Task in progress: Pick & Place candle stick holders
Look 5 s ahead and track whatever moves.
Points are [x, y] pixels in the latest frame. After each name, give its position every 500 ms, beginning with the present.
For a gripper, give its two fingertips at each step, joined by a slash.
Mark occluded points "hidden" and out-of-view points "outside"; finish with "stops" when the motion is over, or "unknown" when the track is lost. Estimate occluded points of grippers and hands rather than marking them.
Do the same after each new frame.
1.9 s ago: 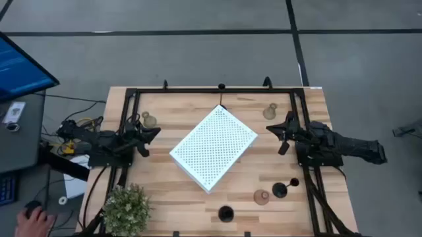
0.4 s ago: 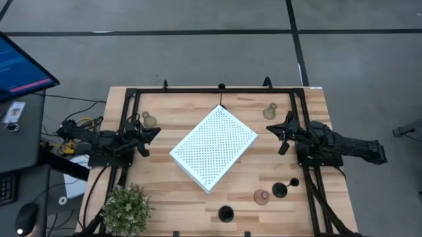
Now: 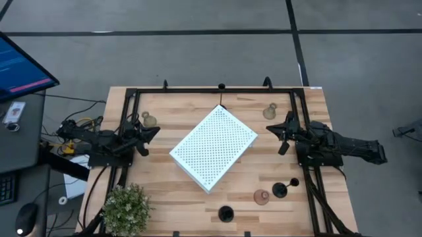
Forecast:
robot's left gripper: [160, 127]/[160, 128] [159, 127]/[159, 127] [157, 124]/[157, 124] [151, 119]/[150, 121] [146, 115]/[143, 118] [152, 108]/[151, 113] [148, 97]/[148, 101] stops
robot's right gripper: [266, 127]/[266, 127] [266, 127]/[266, 127] [266, 127]/[266, 127] [266, 127]/[266, 127] [269, 120]/[269, 119] [270, 119]/[270, 119] [278, 108]/[278, 108] [278, 105]/[279, 101] [244, 102]/[251, 93] [233, 97]/[240, 88] [221, 95]/[227, 87]

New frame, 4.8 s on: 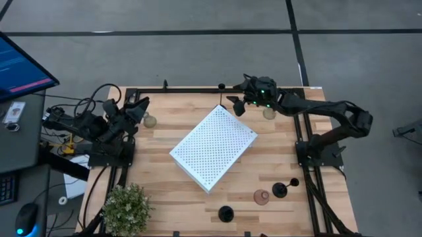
black metal candlestick holder: [221, 101] [221, 101] [221, 101] [221, 100] [227, 91] [240, 88] [236, 96] [218, 106] [216, 109] stops
robot's right gripper: [226, 97]/[232, 88] [218, 94]/[224, 86] [217, 96]/[224, 88] [219, 93]/[223, 87] [224, 84]/[224, 84] [243, 67]/[244, 67] [240, 91]/[240, 91] [218, 97]/[218, 97] [214, 101]/[214, 100] stops

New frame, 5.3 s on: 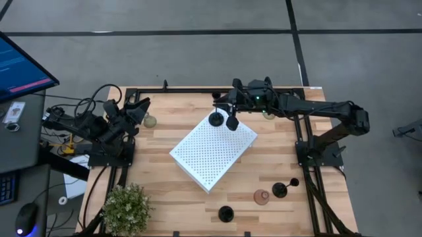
robot's right gripper: [213, 105]/[213, 103] [212, 107]/[214, 98] [225, 105]/[228, 93] [276, 88]/[287, 82] [273, 97]/[284, 94] [266, 102]/[276, 99] [268, 107]/[277, 104] [267, 114]/[276, 110] [265, 113]/[278, 107] [265, 109]/[278, 105] [263, 110]/[275, 105]

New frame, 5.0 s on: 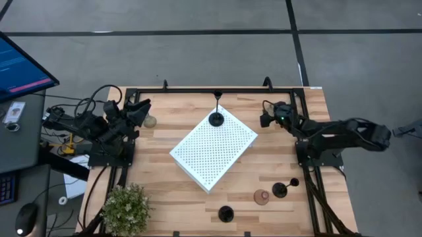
green glass candle holder: [270, 112] [270, 112] [270, 112] [266, 109] [260, 103] [254, 98] [242, 122] [238, 135] stops
robot's right gripper: [263, 110]/[275, 105] [262, 108]/[271, 104] [264, 108]/[269, 106] [265, 106]/[269, 104] [264, 93]/[268, 91] [254, 89]/[257, 85] [238, 125]/[240, 119] [235, 136]/[237, 130] stops

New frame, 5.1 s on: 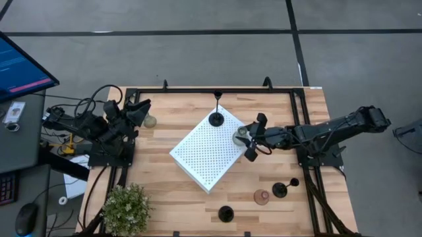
robot's right gripper: [236, 137]/[238, 129] [232, 135]/[236, 123] [240, 124]/[244, 110] [280, 144]/[284, 133] [298, 162]/[301, 152] [320, 175]/[323, 166] [327, 184]/[333, 175] [320, 190]/[325, 180] [305, 193]/[312, 183] [292, 196]/[299, 187] [284, 193]/[292, 184]

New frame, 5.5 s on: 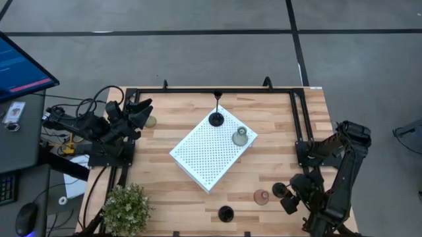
black metal candlestick holder: [285, 188] [285, 188] [285, 185] [282, 175] [269, 159] [246, 143] [222, 127] [202, 126] [199, 128] stops
robot's right gripper: [283, 187]/[292, 179] [285, 184]/[289, 181] [285, 181]/[289, 178] [281, 170]/[284, 167] [275, 153]/[278, 149] [250, 142]/[251, 137] [229, 129]/[228, 123] [203, 125]/[203, 120] [201, 123]/[201, 118] [203, 123]/[203, 118] [199, 127]/[200, 122]

